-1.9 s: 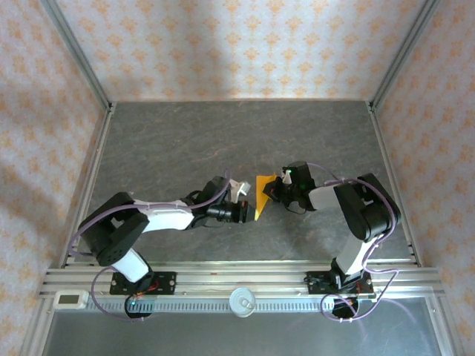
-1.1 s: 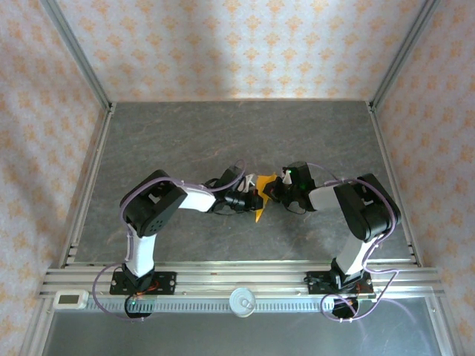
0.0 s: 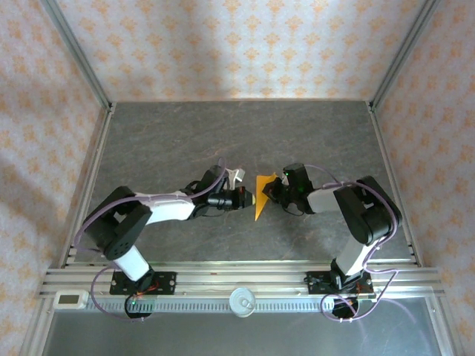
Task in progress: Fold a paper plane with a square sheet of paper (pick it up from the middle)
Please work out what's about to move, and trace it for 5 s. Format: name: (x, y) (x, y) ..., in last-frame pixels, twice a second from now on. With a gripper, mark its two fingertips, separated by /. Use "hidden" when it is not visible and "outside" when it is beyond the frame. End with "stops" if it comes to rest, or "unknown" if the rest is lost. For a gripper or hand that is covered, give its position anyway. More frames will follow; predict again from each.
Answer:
orange paper plane: (263, 191) (262, 196) (262, 196) (262, 197) (263, 198) (263, 198) (263, 197) (263, 197) (261, 198) (256, 199) (251, 200)
robot's left gripper: (255, 201)/(255, 201) (262, 200)/(262, 200) (260, 205)/(260, 205) (258, 207)/(258, 207) (258, 208)/(258, 208) (257, 208)/(258, 208) (257, 208)/(257, 208) (257, 208)/(257, 208) (257, 208)/(257, 208) (254, 208)/(254, 208) (247, 207)/(247, 207)
robot's right gripper: (263, 192)/(263, 192) (262, 196)/(262, 196) (261, 196)/(262, 196) (271, 185)/(271, 186) (263, 199)/(264, 199) (272, 193)/(272, 193) (281, 185)/(281, 185) (276, 178)/(276, 178) (275, 189)/(276, 189) (286, 177)/(286, 177) (278, 196)/(281, 198)

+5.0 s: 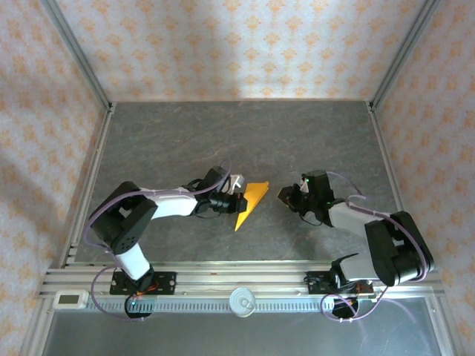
orange paper plane: (251, 200) (251, 200) (252, 199) (249, 195) (242, 190) (236, 191) (235, 195) stops
robot's left gripper: (247, 207)/(247, 207) (239, 192)/(242, 192) (243, 199)/(247, 199) (248, 199)/(249, 199) (237, 183)/(237, 183) (233, 190)/(233, 190) (231, 193)/(234, 193) (228, 194)/(236, 194) (227, 198)/(236, 198) stops
robot's right gripper: (278, 196)/(281, 198) (271, 199)/(275, 202) (267, 202)/(271, 205) (267, 202)/(271, 205) (262, 194)/(268, 199) (246, 193)/(252, 197) (243, 198)/(244, 199) stops

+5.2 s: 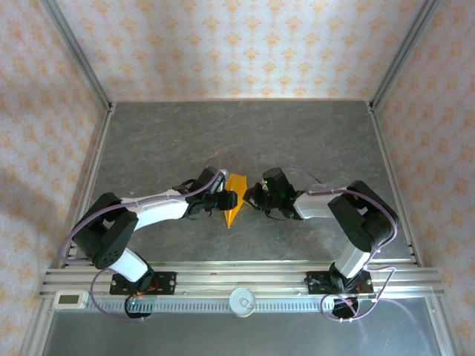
orange paper plane: (235, 196) (235, 196) (235, 196) (233, 194) (235, 186) (235, 188) (235, 188) (237, 187) (236, 186) (235, 188) (234, 191)
robot's right gripper: (243, 198)/(243, 198) (243, 198)/(243, 199) (243, 198)/(243, 199) (243, 197)/(247, 200) (262, 200)/(268, 205) (264, 198)/(270, 203) (264, 198)/(270, 203) (264, 198)/(270, 203) (266, 197)/(272, 202) stops

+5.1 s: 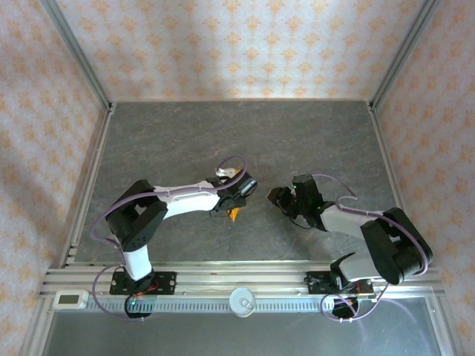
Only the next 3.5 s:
robot's left gripper: (227, 199)/(236, 197) (217, 182)/(230, 179) (151, 175)/(174, 166) (123, 173)/(148, 160) (130, 171)/(155, 163) stops
robot's right gripper: (269, 197)/(275, 202) (281, 180)/(291, 187) (325, 162)/(345, 172) (329, 161)/(351, 169) stops

